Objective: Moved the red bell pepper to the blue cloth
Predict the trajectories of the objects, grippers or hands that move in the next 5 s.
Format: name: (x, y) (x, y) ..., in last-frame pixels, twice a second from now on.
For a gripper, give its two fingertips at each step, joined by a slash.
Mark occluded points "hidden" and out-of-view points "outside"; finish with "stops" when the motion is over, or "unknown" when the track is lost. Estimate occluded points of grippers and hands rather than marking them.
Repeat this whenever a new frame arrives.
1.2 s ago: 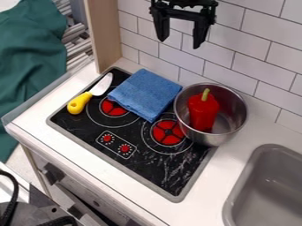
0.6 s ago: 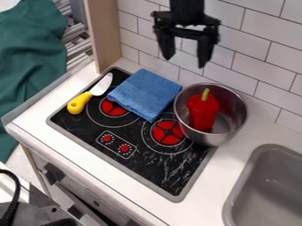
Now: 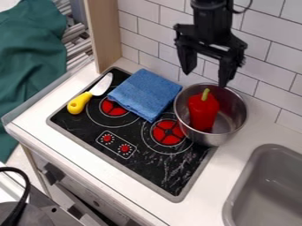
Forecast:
red bell pepper: (203, 111) (203, 111) (205, 112) (203, 116) (199, 120) (196, 120) (198, 119) (198, 119) (197, 119) (196, 116) (201, 85)
black robot gripper: (187, 74)/(222, 87) (187, 94)/(221, 108) (191, 96)/(224, 109) (198, 100)/(219, 108) (204, 103)/(215, 108) (202, 101)/(220, 108) (189, 95)/(219, 108) (176, 99)/(206, 112) (180, 102)/(198, 110) (186, 101)/(193, 104) (193, 68)/(201, 71)

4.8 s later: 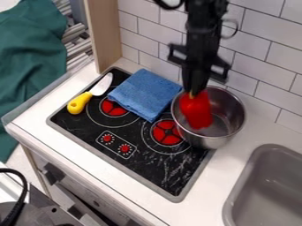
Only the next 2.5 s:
red bell pepper: (196, 109) (190, 72) (168, 61) (145, 69) (143, 81) (146, 80)
black robot gripper: (188, 92)/(194, 95) (182, 54)/(189, 57) (159, 44)/(165, 46) (136, 53)/(143, 55) (134, 65)/(141, 67) (135, 49)/(157, 55)

